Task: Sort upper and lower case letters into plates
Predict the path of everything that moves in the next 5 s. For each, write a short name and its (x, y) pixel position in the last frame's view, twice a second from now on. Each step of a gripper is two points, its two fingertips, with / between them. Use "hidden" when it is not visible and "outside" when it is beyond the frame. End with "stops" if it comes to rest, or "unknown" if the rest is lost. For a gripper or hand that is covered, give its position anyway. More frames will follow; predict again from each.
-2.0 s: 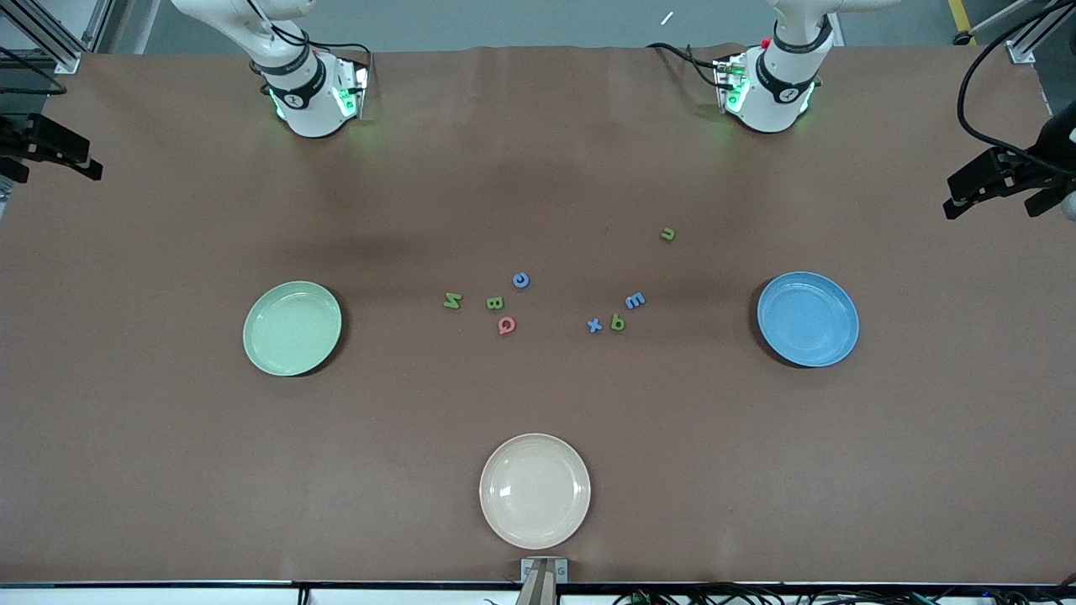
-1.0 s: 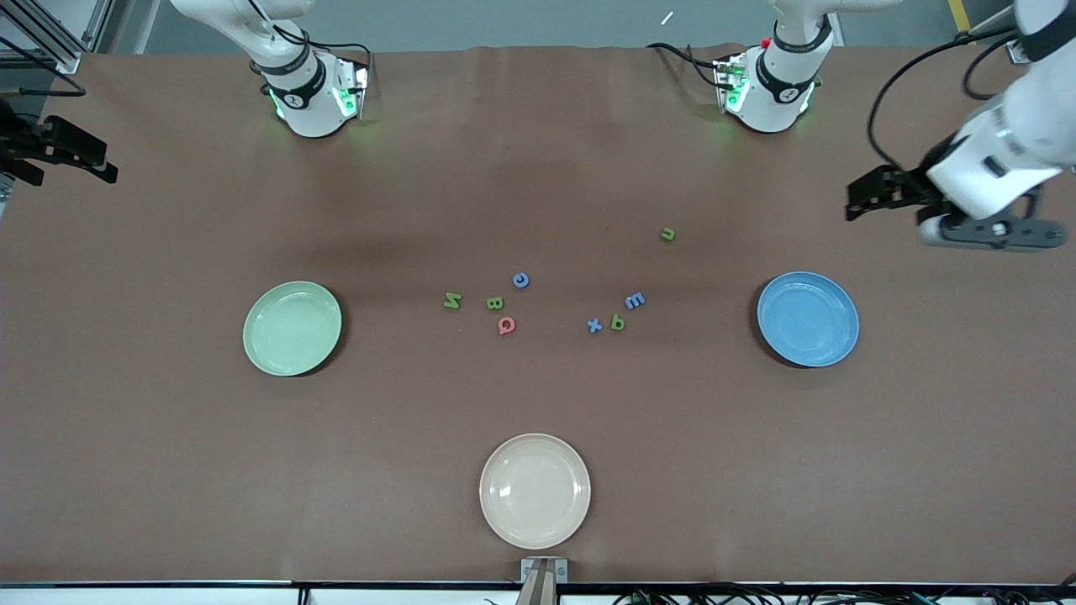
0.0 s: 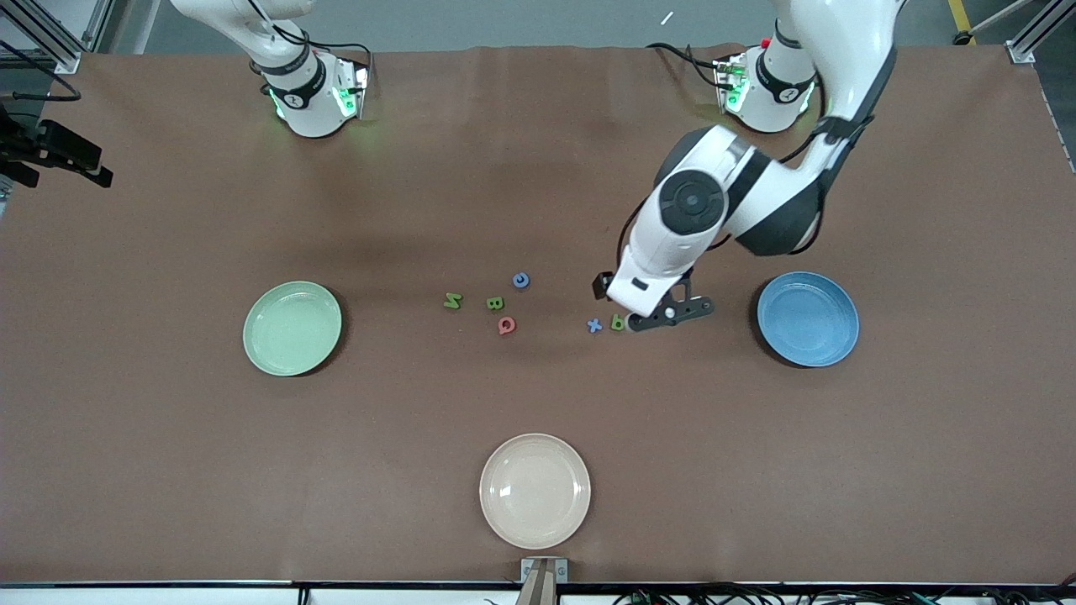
robot's left gripper: (610, 296)/(659, 285) (580, 329)/(622, 310) (571, 330)/(611, 311) (574, 330)/(610, 313) (577, 334)/(605, 320) (581, 333)/(601, 324) (586, 332)/(597, 327) (611, 336)/(623, 330) (700, 318)/(713, 314) (764, 313)/(777, 310) (808, 322)/(821, 320)
robot's right gripper: (41, 181)/(109, 181) (39, 183)/(108, 181) (29, 181)/(99, 180) (34, 192)/(102, 192) (74, 250)/(136, 251) (150, 291)/(201, 309) (243, 296)/(278, 334) (309, 295)/(329, 341) (393, 284)/(403, 329) (435, 285)/(440, 327) (441, 284)/(444, 320)

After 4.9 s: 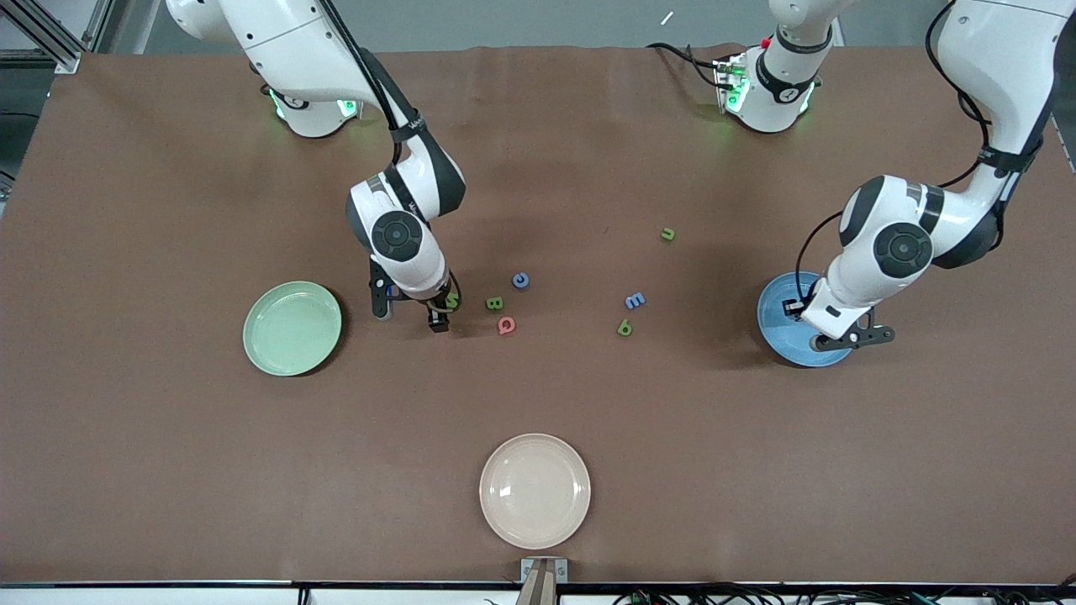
green letter N: (452, 301) (452, 301) (452, 301) (452, 301) hidden hidden (294, 311) (292, 312) (289, 315) (286, 316) hidden
robot's left gripper: (799, 318)/(813, 317) (812, 331)/(824, 330) (813, 335)/(826, 335) (810, 335)/(827, 334) (795, 335)/(835, 335) (741, 322)/(787, 321) (652, 316)/(698, 313) (607, 324)/(652, 326) (598, 327)/(639, 332) stops
robot's right gripper: (440, 284)/(444, 321) (445, 285)/(448, 319) (446, 287)/(448, 319) (447, 293)/(448, 314) (451, 297)/(452, 315) (446, 297)/(449, 310) (353, 301)/(360, 315) (280, 308)/(288, 320) (288, 310)/(296, 321) (272, 308)/(287, 326) (263, 298)/(293, 332)

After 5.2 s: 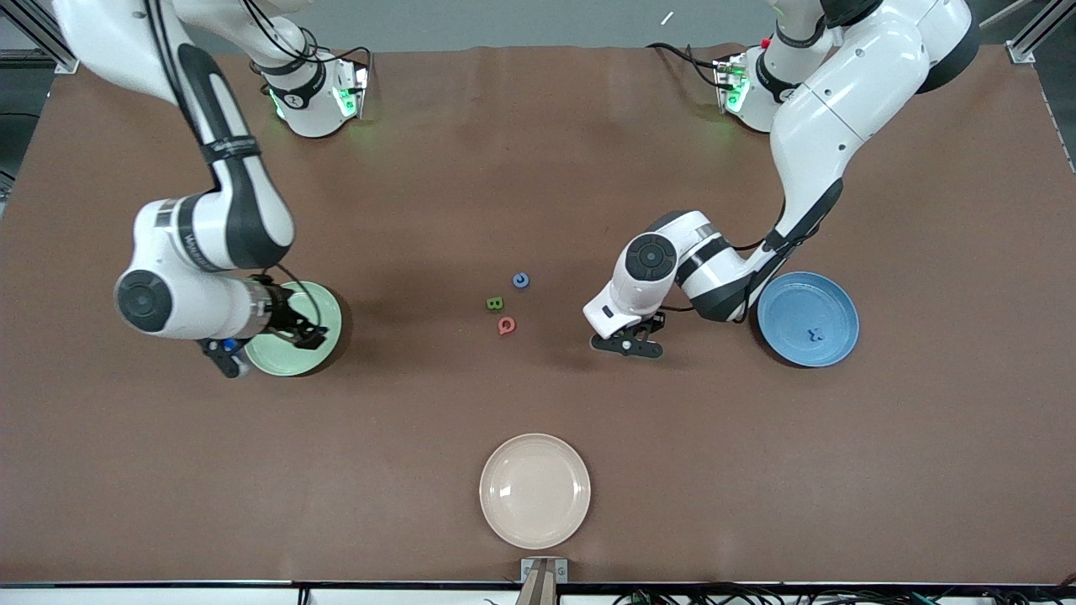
red letter Q: (506, 326) (506, 326) (506, 326) (506, 326) (506, 326) (506, 326) (506, 326) hidden hidden hidden (308, 313)
robot's left gripper: (608, 328)/(633, 332) (611, 329)/(629, 332) (614, 330)/(627, 332) (624, 337)/(638, 339) (658, 335)/(673, 337) (727, 322)/(741, 324) (796, 320)/(811, 322) (816, 323)/(831, 326) (815, 327)/(829, 330) (818, 328)/(833, 331) (813, 326)/(841, 332)
robot's right gripper: (297, 295)/(328, 330) (399, 286)/(433, 316) (458, 290)/(495, 311) (477, 299)/(514, 319) (486, 306)/(521, 326) (496, 317)/(522, 334) (505, 324)/(519, 333) (476, 332)/(490, 342) (367, 341)/(383, 349) (300, 324)/(316, 329) (293, 311)/(307, 316)

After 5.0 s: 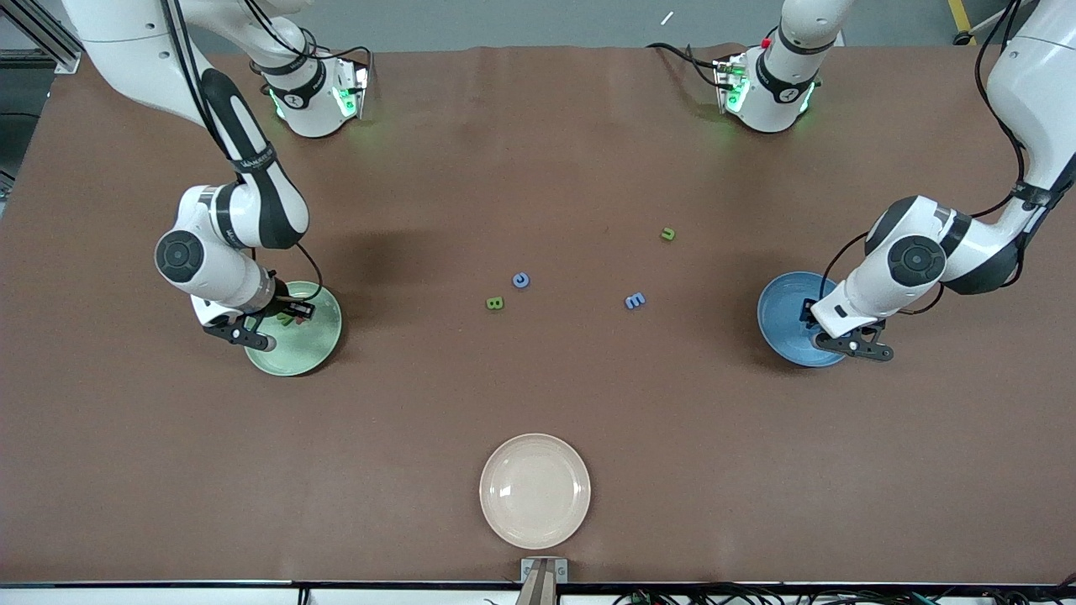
green letter B: (494, 304) (494, 304) (494, 304) (494, 304) (494, 304) hidden hidden hidden hidden hidden (286, 341)
robot's left gripper: (812, 326)/(842, 332) (777, 315)/(824, 325) (704, 302)/(751, 306) (636, 300)/(681, 290) (612, 313)/(647, 291) (619, 310)/(652, 286) (617, 311)/(648, 291) (621, 311)/(644, 294) (623, 308)/(637, 298) (629, 314)/(643, 305) (677, 314)/(694, 306)
robot's right gripper: (293, 311)/(308, 316) (299, 308)/(314, 313) (296, 300)/(327, 309) (383, 278)/(420, 301) (454, 264)/(477, 297) (486, 288)/(502, 318) (493, 300)/(500, 314) (444, 316)/(452, 325) (304, 326)/(315, 333) (268, 340)/(279, 345) (277, 341)/(288, 346)

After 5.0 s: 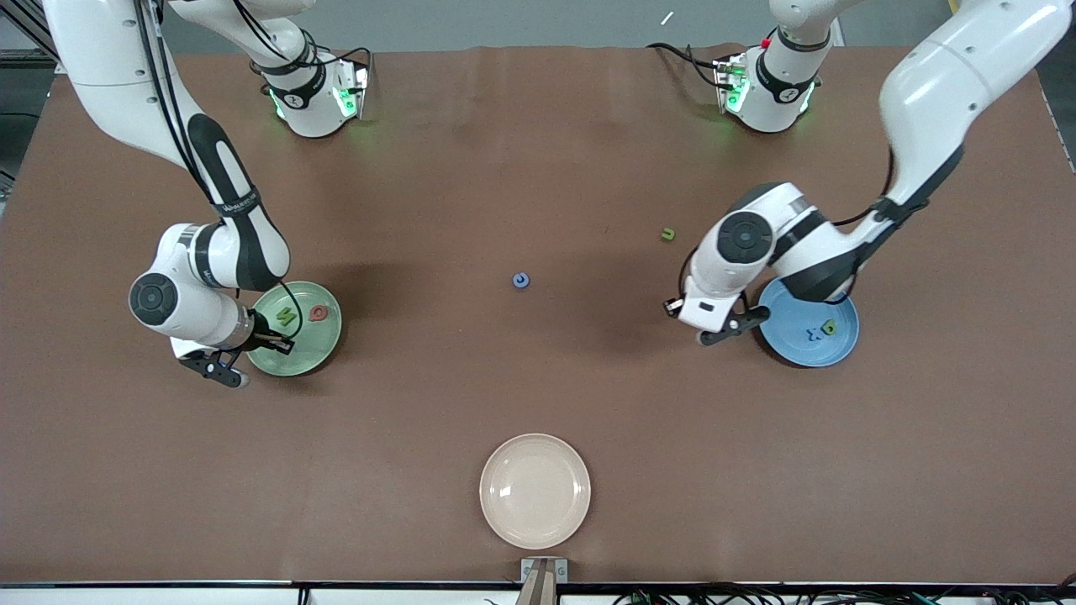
robot's left gripper: (682, 313)/(699, 305) (749, 302)/(768, 297) (790, 305)/(809, 303) (808, 309)/(827, 308) (810, 307)/(829, 307) (808, 309)/(826, 309) (796, 311)/(834, 311) (757, 303)/(802, 301) (681, 284)/(721, 266) (664, 267)/(692, 238) (664, 256)/(689, 226)
robot's right gripper: (277, 341)/(288, 346) (273, 329)/(300, 340) (366, 296)/(403, 320) (473, 271)/(505, 296) (504, 274)/(529, 295) (511, 278)/(526, 290) (513, 279)/(524, 289) (426, 317)/(439, 326) (327, 341)/(342, 348) (292, 342)/(307, 348) (298, 336)/(313, 342)

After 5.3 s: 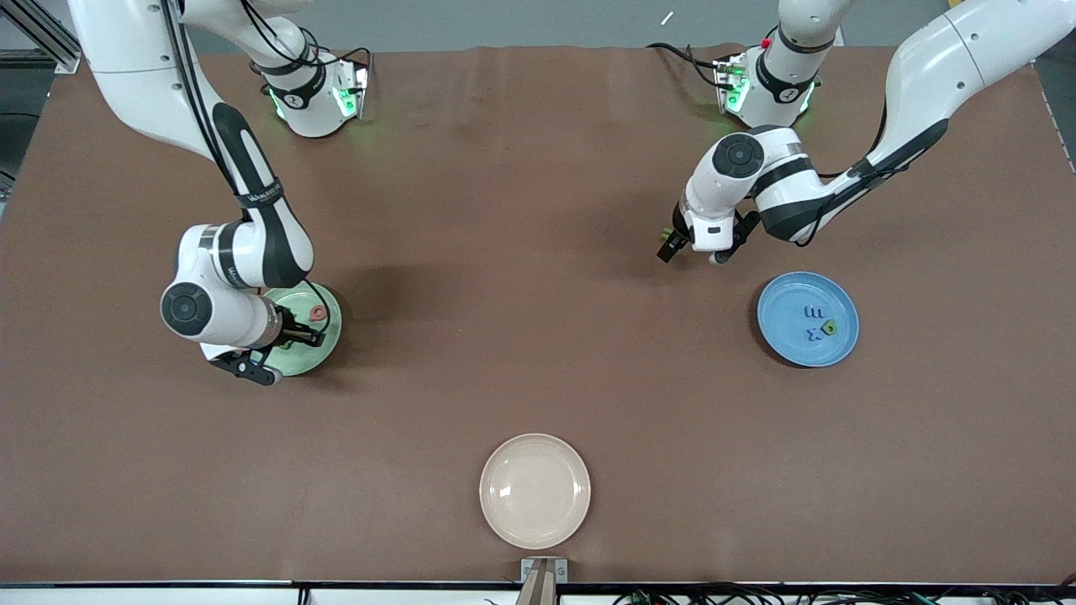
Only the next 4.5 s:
robot's left gripper: (666, 257)/(690, 227) (661, 251)/(682, 225) (658, 247)/(673, 227) (660, 243)/(669, 232) (659, 252)/(668, 242) (679, 274)/(689, 264) (742, 288)/(755, 280) (786, 293)/(800, 287) stops
robot's right gripper: (293, 328)/(317, 337) (253, 324)/(300, 336) (158, 313)/(214, 313) (119, 303)/(178, 302) (86, 304)/(148, 306) (90, 302)/(152, 303) (69, 281)/(132, 283) (77, 271)/(140, 271) (61, 225)/(125, 224) (44, 188)/(111, 188)

